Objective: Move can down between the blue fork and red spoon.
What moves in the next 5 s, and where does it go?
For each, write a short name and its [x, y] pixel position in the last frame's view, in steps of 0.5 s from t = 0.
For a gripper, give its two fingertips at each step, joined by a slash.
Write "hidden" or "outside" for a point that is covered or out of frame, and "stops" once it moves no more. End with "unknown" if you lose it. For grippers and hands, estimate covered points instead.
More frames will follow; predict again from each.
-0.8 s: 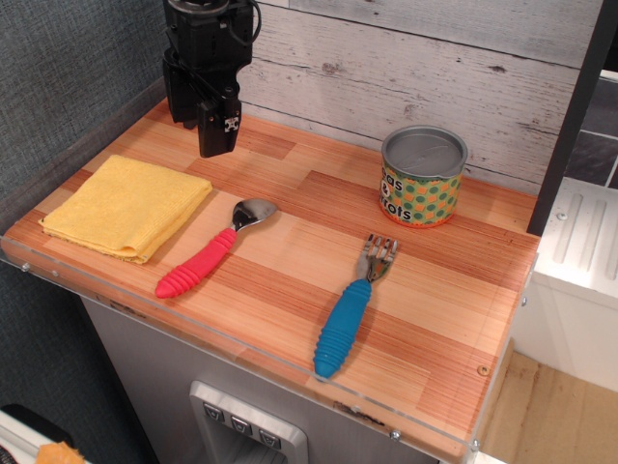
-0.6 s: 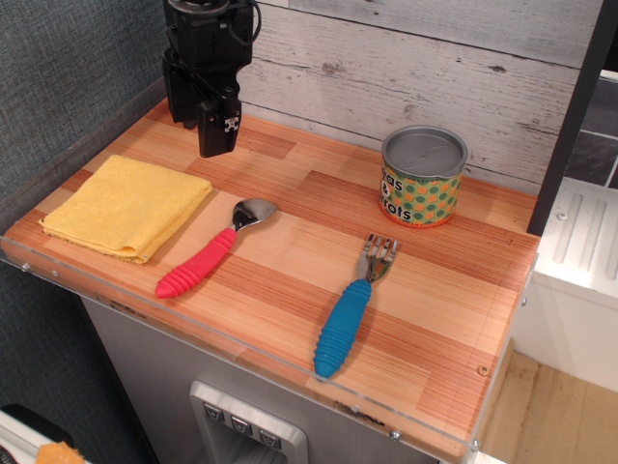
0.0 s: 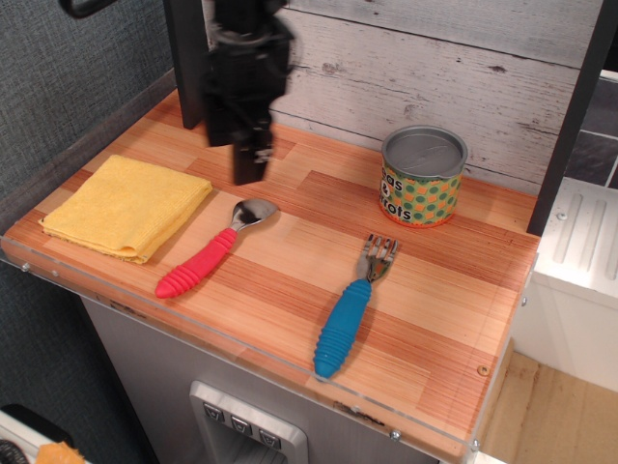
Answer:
peas and carrots can: [422, 178] [422, 178] [422, 178] [422, 178] [422, 178] [419, 177] [403, 177] [385, 181] [366, 181] [352, 183] [341, 192]
black robot gripper: [249, 182]/[220, 144] [346, 200]/[325, 155] [456, 223]/[440, 169] [509, 221]/[499, 163] [501, 211]/[493, 156] [486, 202]/[477, 150] [469, 192]/[452, 144] [446, 191]/[427, 142] [423, 188]/[403, 140] [410, 191]/[386, 143] [401, 198]/[371, 150]

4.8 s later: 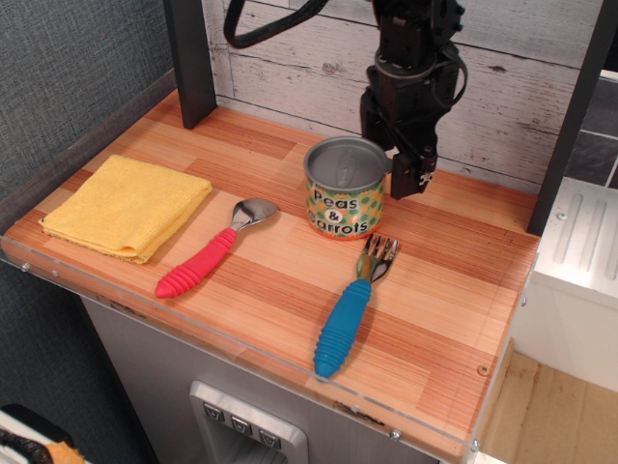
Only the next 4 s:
peas and carrots can: [346, 188] [334, 198] [322, 208] [308, 221] [294, 238] [278, 249] stops
black robot gripper: [407, 195]/[378, 148] [393, 202]/[361, 154] [380, 209]/[345, 160] [367, 220]/[329, 170] [353, 234]/[315, 184] [338, 247]/[298, 195] [340, 224]/[296, 180] [340, 175]/[290, 144] [319, 153]/[266, 126]

